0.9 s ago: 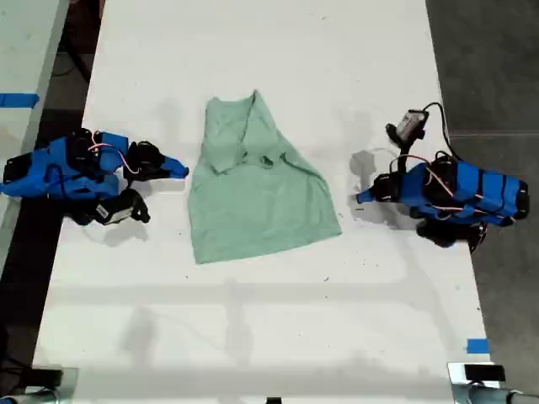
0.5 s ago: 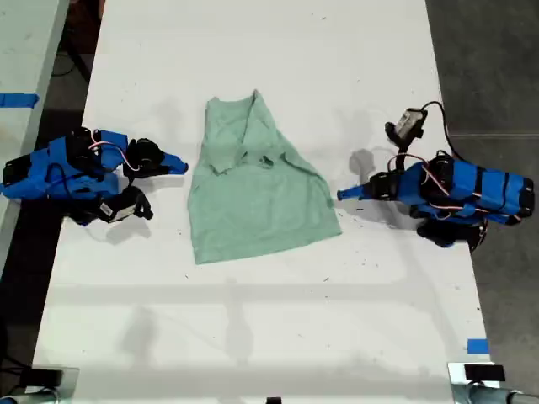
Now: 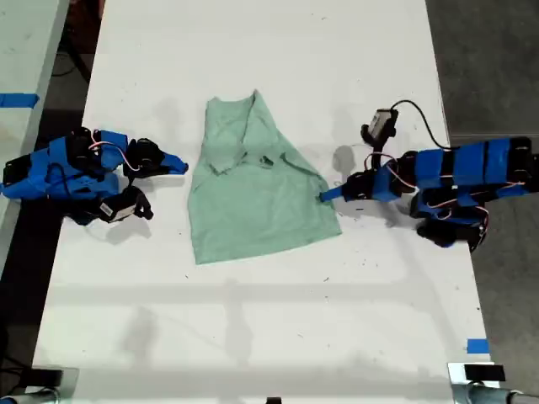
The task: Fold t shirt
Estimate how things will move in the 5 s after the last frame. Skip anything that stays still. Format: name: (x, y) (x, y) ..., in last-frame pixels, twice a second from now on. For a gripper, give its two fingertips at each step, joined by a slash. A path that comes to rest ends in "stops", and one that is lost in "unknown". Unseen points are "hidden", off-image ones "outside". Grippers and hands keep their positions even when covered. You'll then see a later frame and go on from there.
robot's right gripper: (347, 197)/(329, 195) (336, 196)/(334, 195) (352, 193)/(346, 191) (345, 203)/(328, 202) (335, 204)/(326, 204) (341, 202)/(339, 202) (299, 198)/(297, 198) (280, 216)/(266, 220) (329, 197)/(320, 197) (362, 211)/(360, 211) (360, 207)/(358, 207)

